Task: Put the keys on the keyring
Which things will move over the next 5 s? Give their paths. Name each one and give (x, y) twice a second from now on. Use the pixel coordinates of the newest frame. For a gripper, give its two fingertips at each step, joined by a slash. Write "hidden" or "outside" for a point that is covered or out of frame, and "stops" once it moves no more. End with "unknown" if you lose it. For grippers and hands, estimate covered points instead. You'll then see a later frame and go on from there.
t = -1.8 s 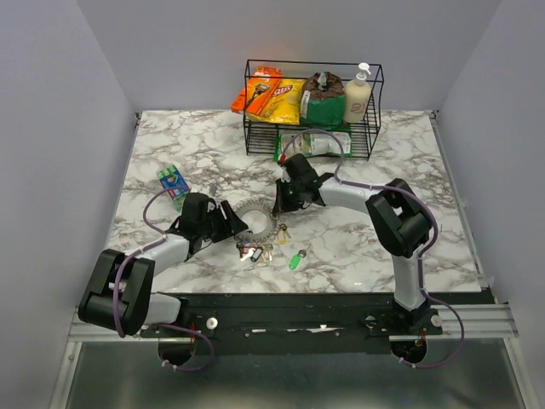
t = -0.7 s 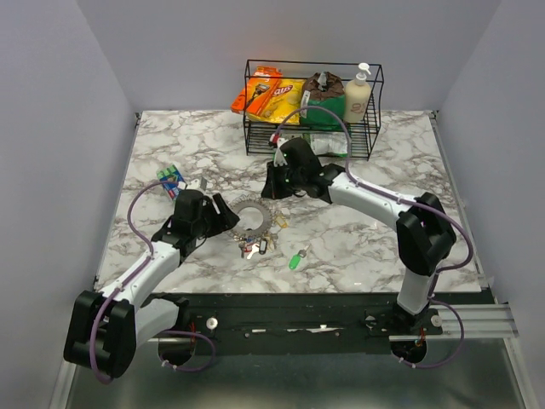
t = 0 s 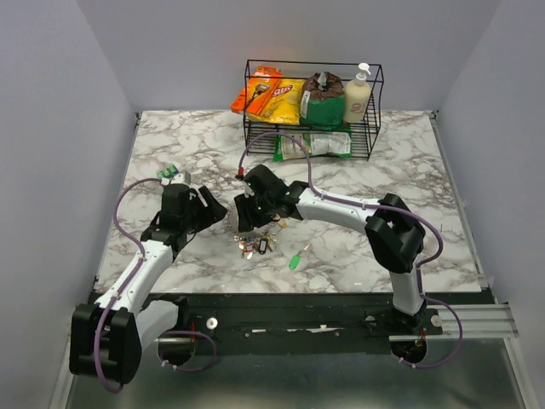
metal keyring disc with keys: (253, 222) (253, 222) (253, 222) (252, 222) (251, 222) (252, 222) (245, 235) (245, 243) (245, 247) (249, 255) (255, 256)
robot's left gripper: (209, 217)/(226, 209) (208, 222)/(225, 214) (209, 222)/(226, 214) (209, 224)/(226, 216) (212, 230)/(228, 223) (213, 223)/(229, 217) (213, 206)/(229, 202) (221, 195)/(236, 199) (236, 207)/(244, 219) (243, 218)/(246, 228) (249, 227)/(250, 236)
robot's right gripper: (239, 231)/(250, 226) (237, 237)/(248, 232) (239, 239)/(245, 236) (242, 238)/(242, 238) (246, 236)/(246, 236) (245, 227)/(245, 227) (245, 225)/(245, 225) (248, 227)/(248, 227) (250, 232)/(250, 232) (253, 233)/(253, 233) (254, 237)/(254, 237)

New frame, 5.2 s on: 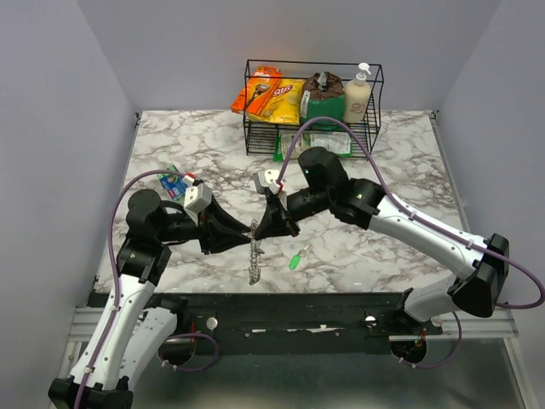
metal keyring disc with keys: (255, 253) (255, 257) (257, 258) (259, 246) (258, 239) (255, 240) (257, 250) (259, 252) (257, 242) (255, 239) (249, 245)
robot's left gripper: (251, 230)/(252, 238) (255, 235)/(255, 238) (256, 235)/(256, 235) (252, 227)/(252, 227) (251, 218)/(251, 218) (255, 219)/(255, 219) (249, 236)/(249, 236) (252, 234)/(252, 234) (247, 221)/(247, 221) (246, 221)/(246, 221) (243, 224)/(243, 224)
robot's right gripper: (254, 237)/(254, 237) (256, 238)/(256, 238) (257, 235)/(257, 235) (254, 224)/(255, 214) (270, 194)/(281, 175) (279, 197)/(294, 177) (279, 201)/(294, 181) (281, 203)/(297, 184) (290, 216)/(309, 201) (297, 224)/(318, 212) (300, 234)/(319, 227)

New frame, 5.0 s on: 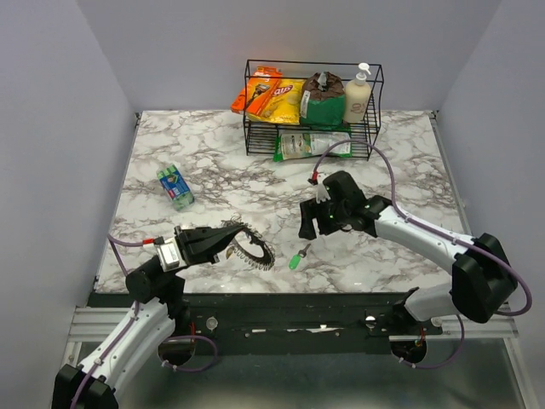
key with green tag: (298, 257) (298, 257) (298, 257) (298, 257) (297, 260) (296, 261) (296, 261) (296, 261) (296, 261) (298, 253) (296, 237)
robot's right gripper: (300, 234)/(319, 227) (297, 242)/(311, 239) (296, 246)/(303, 245) (296, 251)/(302, 250) (296, 254)/(299, 253) (291, 253)/(294, 252) (294, 254)/(301, 252) (294, 257)/(300, 255) (298, 257)/(298, 257) (300, 250)/(300, 250) (296, 234)/(296, 234)

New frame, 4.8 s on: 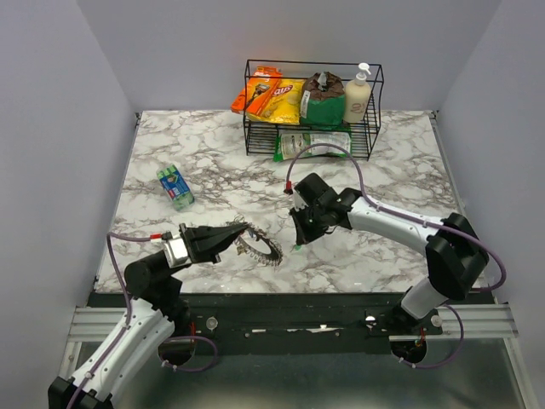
key with green tag: (298, 245) (294, 227) (299, 207) (298, 209) (292, 211) (282, 213) (274, 217) (270, 219) (264, 221) stops
robot's right gripper: (298, 243)/(298, 243) (295, 222)/(295, 222) (304, 197)/(304, 197) (301, 201)/(301, 201) (296, 200)/(296, 200) (281, 205)/(281, 205) (278, 211)/(278, 211) (271, 212)/(271, 212) (264, 216)/(264, 216) (264, 220)/(264, 220) (267, 214)/(267, 214)

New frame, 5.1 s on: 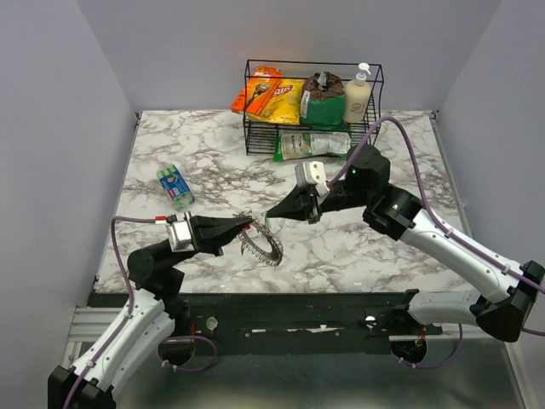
metal keyring disc with keys: (260, 240) (247, 234) (255, 240) (260, 242) (259, 236) (261, 237) (258, 236) (261, 239) (261, 236) (261, 239) (261, 241)
robot's left gripper: (251, 216)/(251, 216) (240, 211)/(240, 211) (247, 218)/(247, 218) (251, 222)/(251, 222) (254, 216)/(254, 216) (257, 216)/(257, 216) (257, 215)/(257, 215) (255, 217)/(255, 217) stops
robot's right gripper: (267, 214)/(267, 214) (263, 218)/(263, 218) (262, 209)/(262, 209) (262, 209)/(262, 209) (263, 216)/(263, 216) (264, 218)/(264, 218) (262, 218)/(262, 218) (262, 216)/(262, 216) (260, 217)/(260, 217) (263, 225)/(260, 204) (276, 219)/(278, 185)

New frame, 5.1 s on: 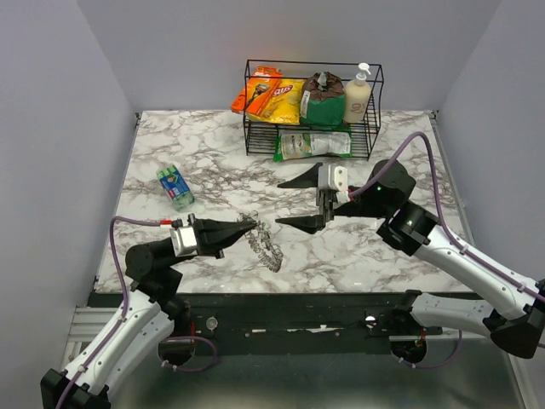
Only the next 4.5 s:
key with green tag: (260, 228) (263, 230) (261, 231) (261, 232) (261, 232) (263, 231) (266, 232) (269, 233) (272, 234) (275, 236)
robot's left gripper: (256, 222)/(256, 222) (257, 227)/(257, 227) (258, 226)/(258, 226) (259, 226)/(259, 226) (259, 226)/(259, 226) (260, 224)/(260, 224) (257, 211)/(260, 225) (261, 213)/(264, 228) (269, 223)/(270, 236) (272, 226)/(272, 231)
robot's right gripper: (275, 218)/(277, 186) (272, 228)/(268, 210) (265, 230)/(260, 213) (262, 230)/(258, 217) (260, 225)/(260, 225) (260, 223)/(260, 223) (264, 225)/(264, 225) (270, 223)/(270, 223) stops

